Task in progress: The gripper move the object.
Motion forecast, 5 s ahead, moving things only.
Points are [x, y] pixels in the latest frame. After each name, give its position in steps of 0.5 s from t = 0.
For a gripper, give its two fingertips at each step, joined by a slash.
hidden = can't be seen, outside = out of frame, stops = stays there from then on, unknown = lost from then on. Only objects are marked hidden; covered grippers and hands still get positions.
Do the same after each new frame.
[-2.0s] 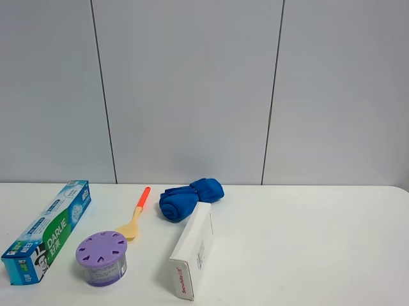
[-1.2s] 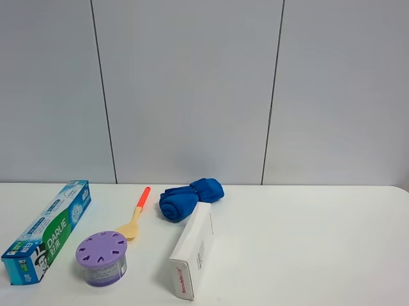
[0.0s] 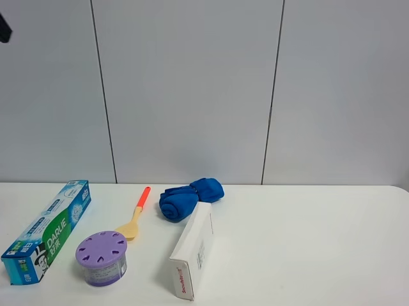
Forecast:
yellow spatula with orange handle: [135, 218] [135, 218] [135, 218] [135, 218] [135, 218] [135, 218] [135, 218] [135, 218] [135, 218] [131, 217] [127, 200]
black robot gripper: [0, 59]/[7, 41] [54, 101]/[107, 93] [103, 152]/[150, 151] [117, 182]/[161, 186] [117, 196]/[158, 204] [117, 206]/[157, 215] [111, 201]/[150, 212] [112, 203]/[152, 210] [115, 207]/[155, 212] [131, 209]/[141, 211] [133, 194]/[139, 196]

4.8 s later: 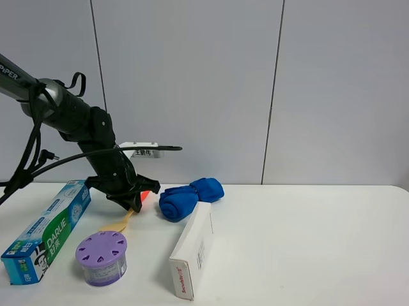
yellow spatula with orange handle: [127, 216] [127, 176] [147, 143] [217, 150] [280, 161] [270, 212] [258, 235] [257, 228] [269, 219] [276, 229] [273, 256]
black robot gripper: [133, 210]/[139, 211] [134, 171]/[139, 172] [154, 137]/[161, 136] [223, 142]/[231, 139] [284, 150]/[295, 146] [269, 202]/[279, 199] [255, 225]/[265, 223] [252, 219]/[262, 216] [264, 213]/[274, 208] [271, 217]/[286, 212] [252, 215]/[307, 202]

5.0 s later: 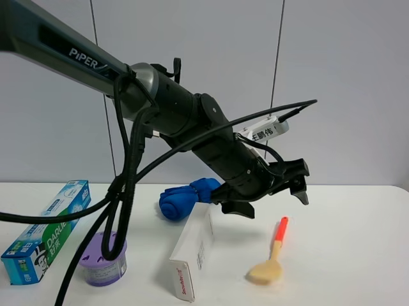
black robot gripper: [252, 217]/[307, 204] [250, 191]/[307, 183] [217, 113]/[268, 116] [137, 121]/[181, 123] outside outside outside outside outside outside outside

